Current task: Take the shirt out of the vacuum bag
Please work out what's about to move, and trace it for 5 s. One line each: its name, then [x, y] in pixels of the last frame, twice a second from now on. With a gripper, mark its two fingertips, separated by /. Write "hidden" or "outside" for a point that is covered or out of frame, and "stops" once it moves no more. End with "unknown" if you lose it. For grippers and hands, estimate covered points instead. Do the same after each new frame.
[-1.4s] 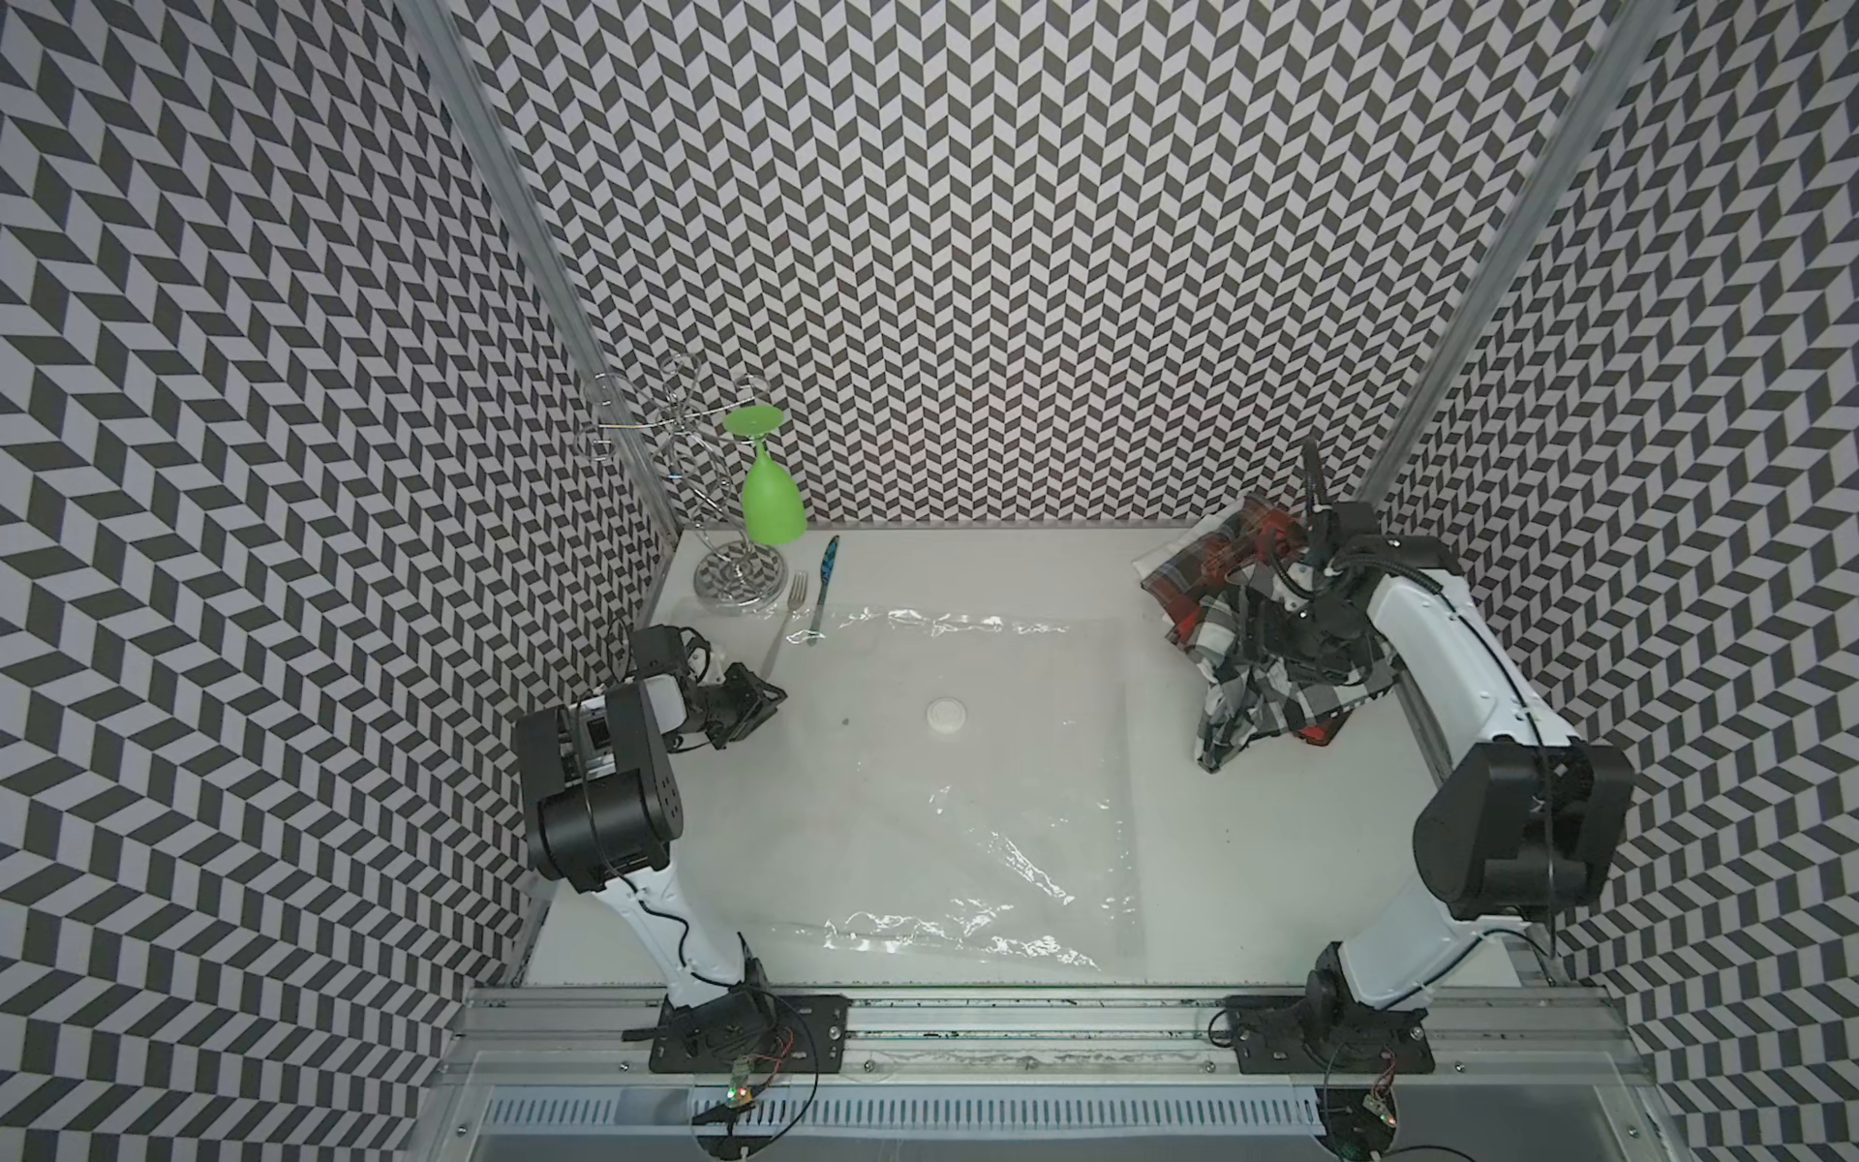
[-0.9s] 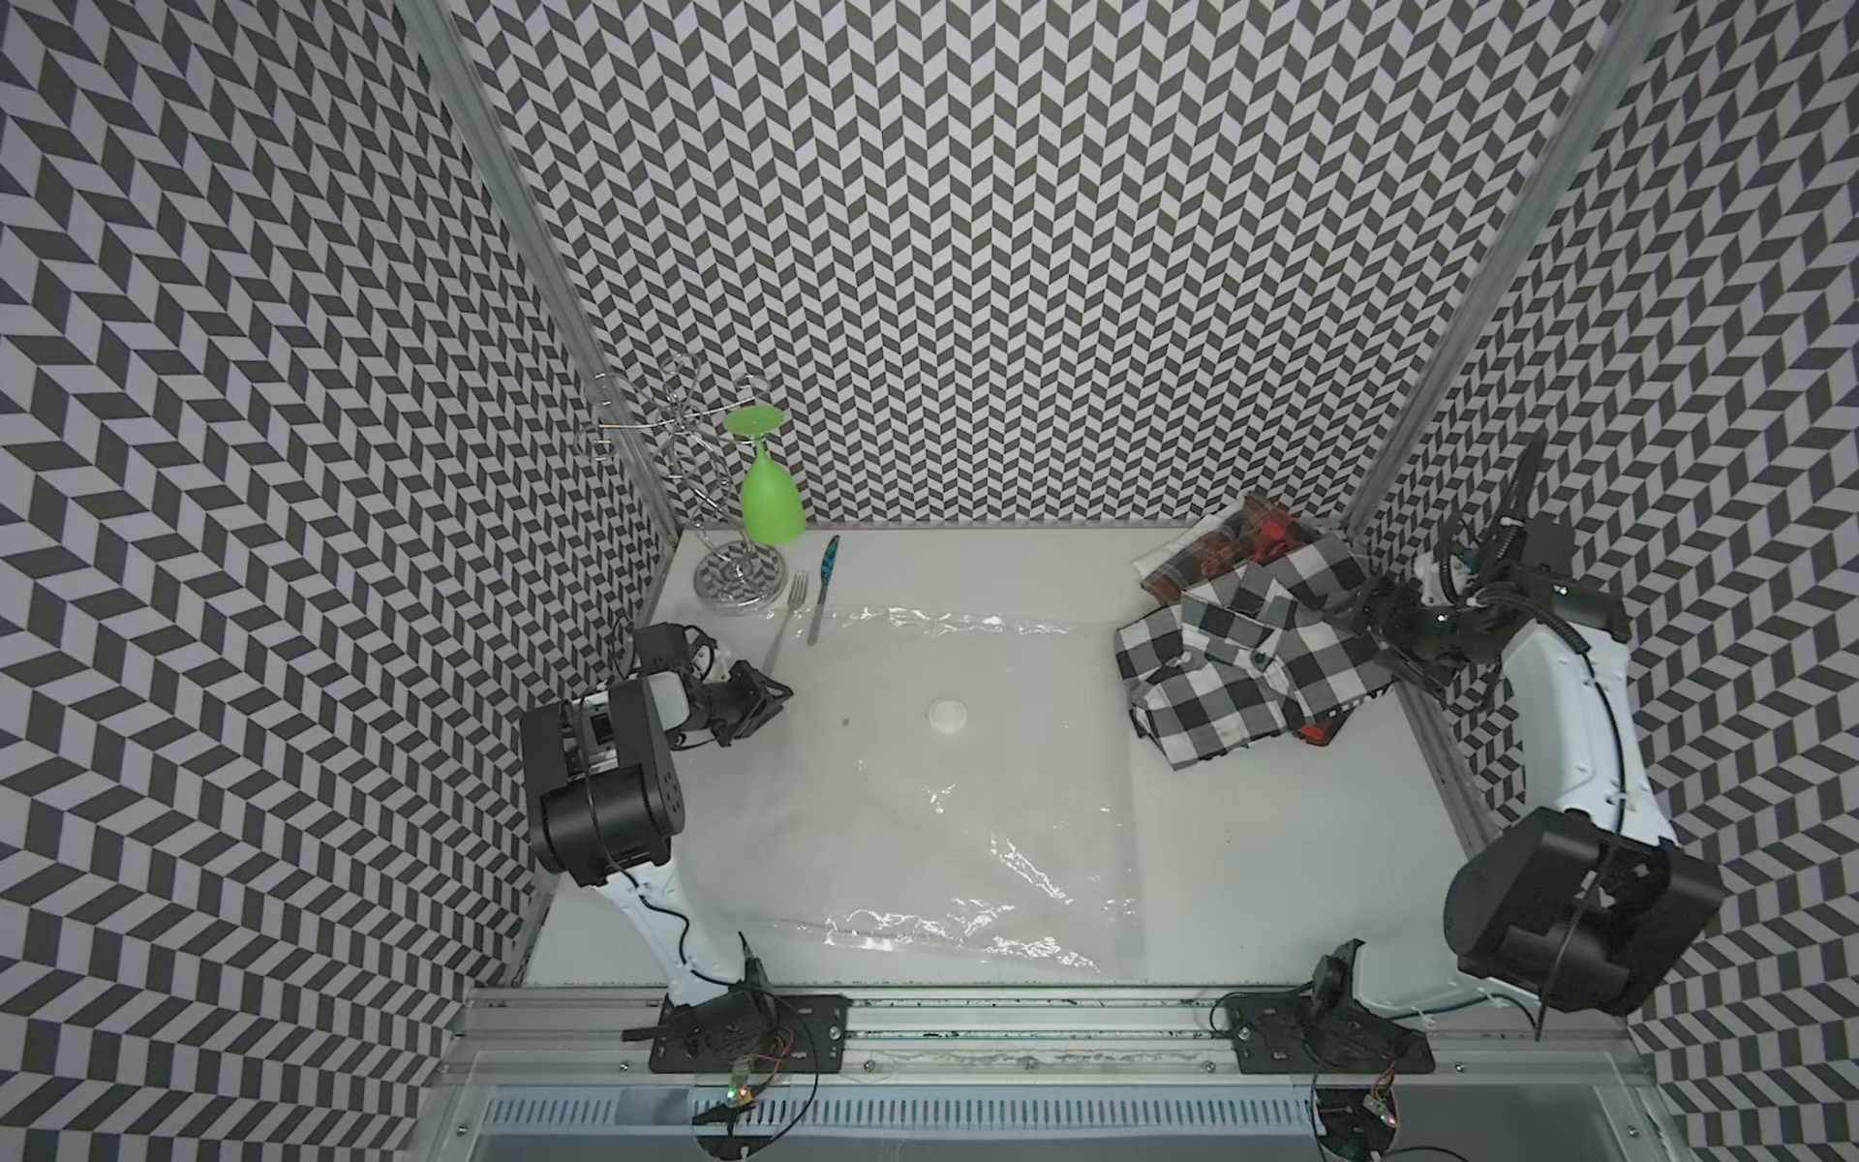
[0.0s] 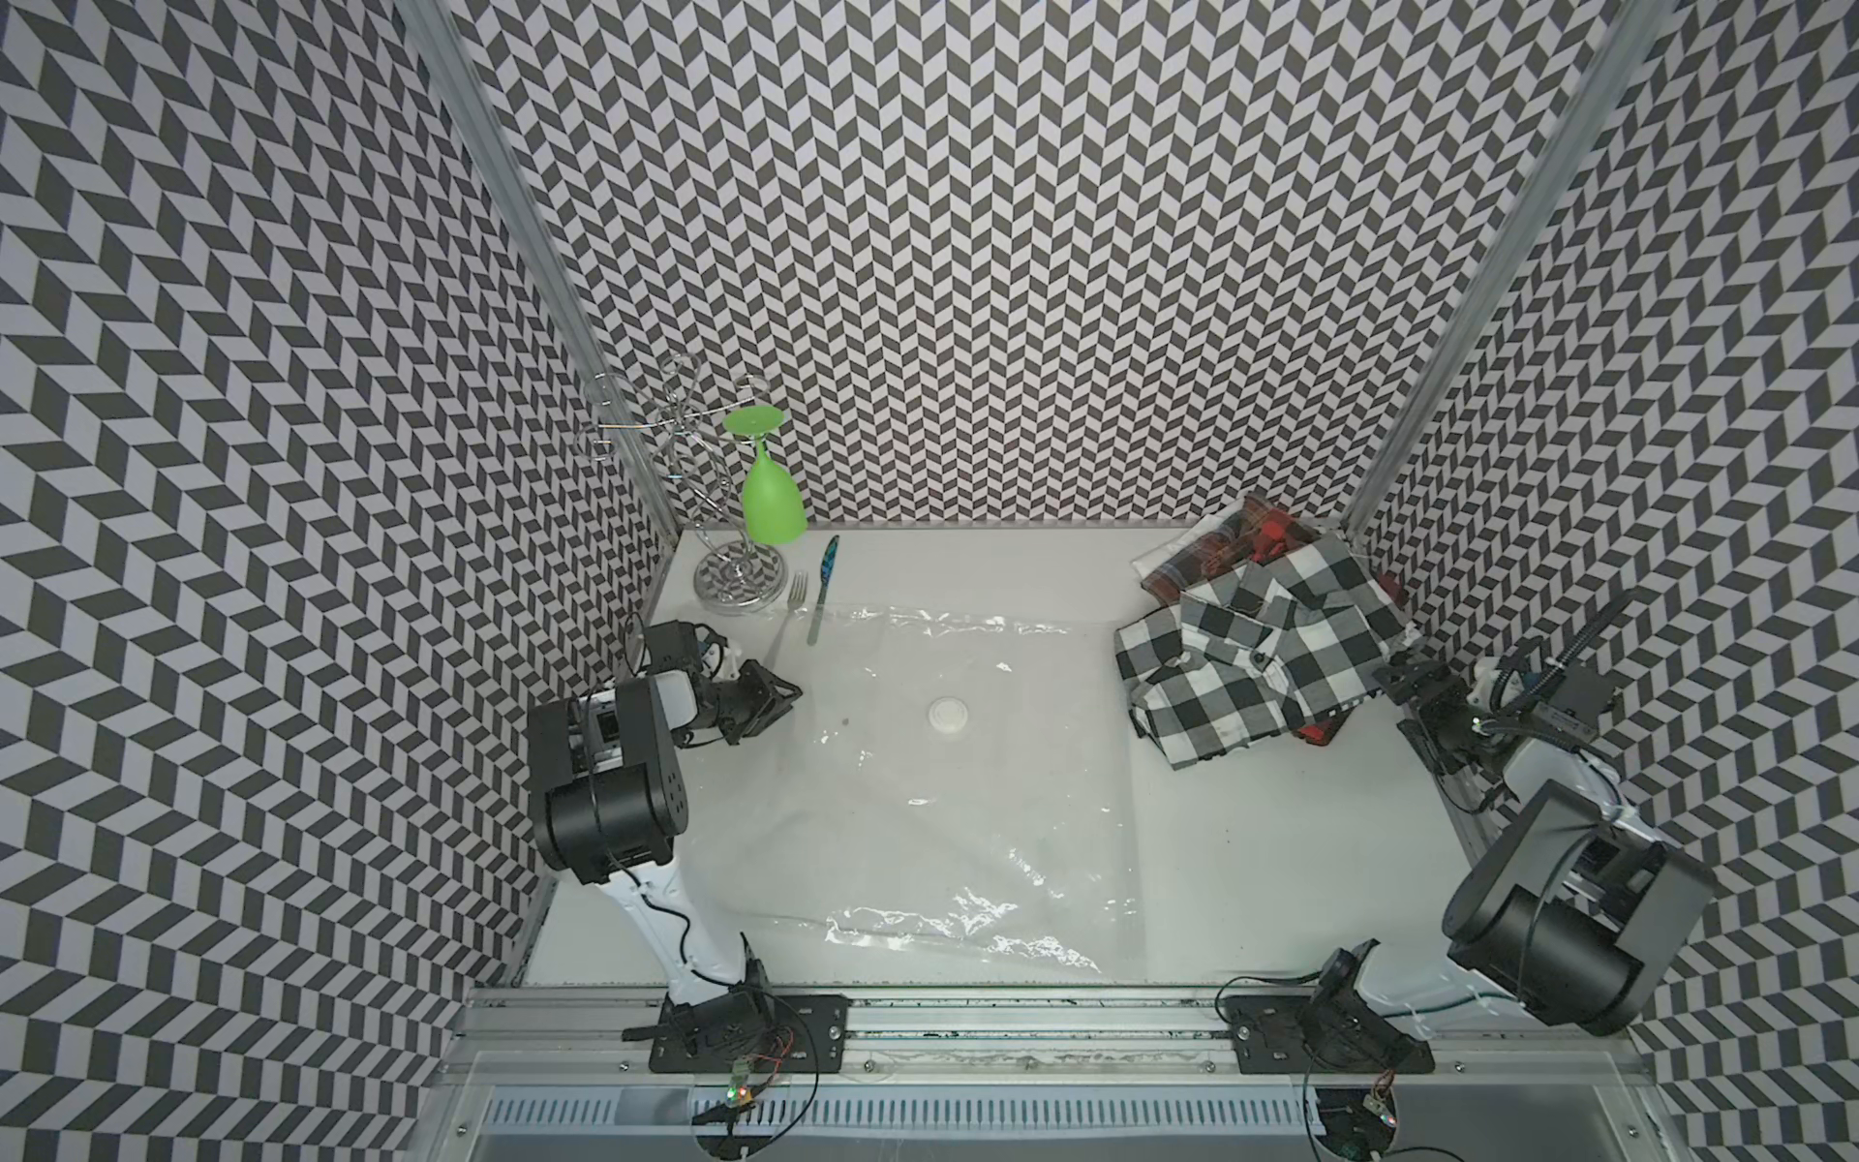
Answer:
robot's right gripper: [1378, 673]/[1401, 721] [1372, 665]/[1384, 707] [1370, 662]/[1377, 699] [1371, 659]/[1371, 661] [1391, 600]/[1391, 602] [1389, 567]/[1389, 568] [1410, 560]/[1419, 591] [1314, 550]/[1350, 573] [1284, 609]/[1339, 612] [1240, 632]/[1290, 626] [1228, 602]/[1276, 609]

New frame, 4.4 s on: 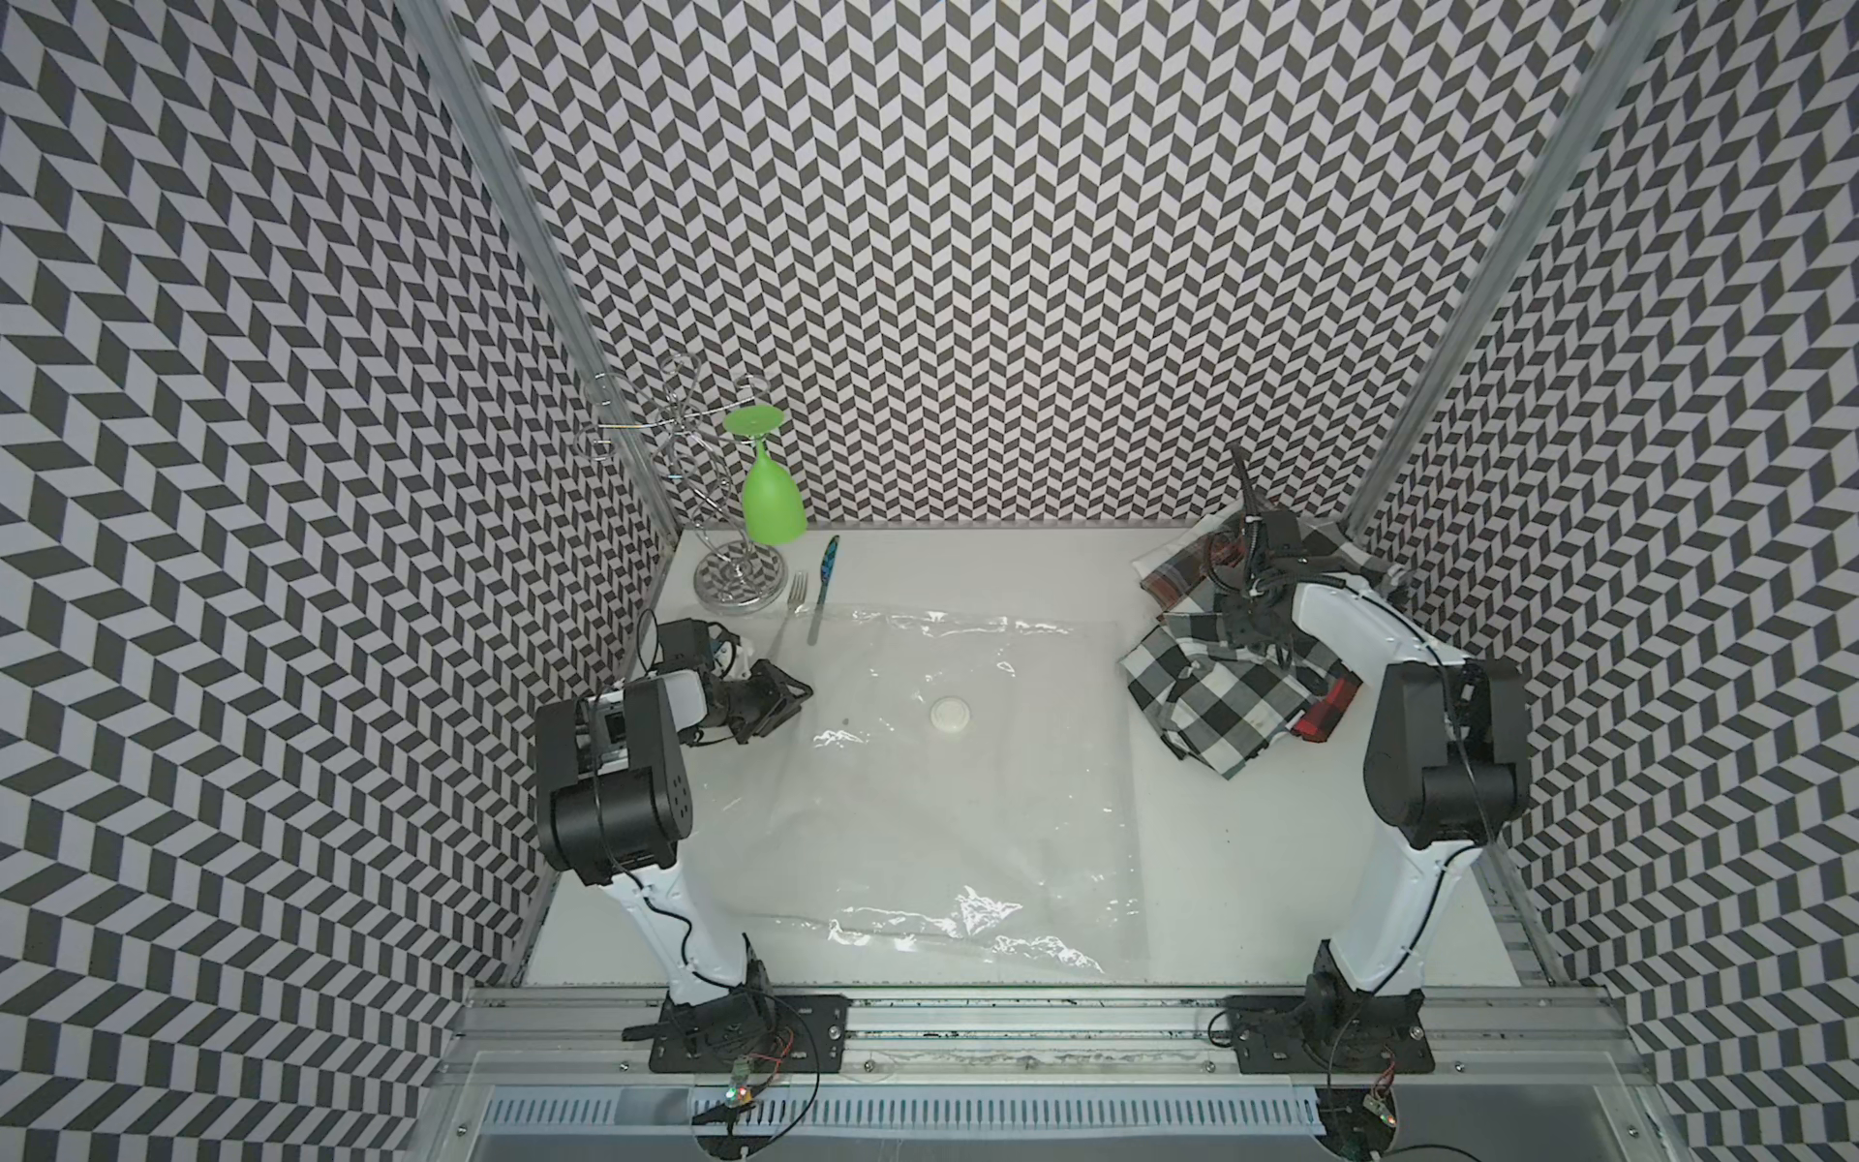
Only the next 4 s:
robot's left gripper: [801, 709]/[813, 695] [801, 708]/[813, 694] [798, 707]/[817, 687] [814, 673]/[845, 642] [816, 594]/[859, 568] [783, 624]/[836, 602] [738, 656]/[804, 646] [763, 672]/[830, 675] [757, 662]/[826, 665]
robot's right gripper: [1242, 632]/[1293, 626] [1229, 606]/[1277, 611] [1228, 591]/[1272, 607] [1251, 523]/[1301, 542] [1252, 595]/[1315, 603] [1243, 691]/[1310, 704] [1254, 687]/[1326, 698] [1238, 667]/[1309, 674] [1238, 664]/[1310, 672]

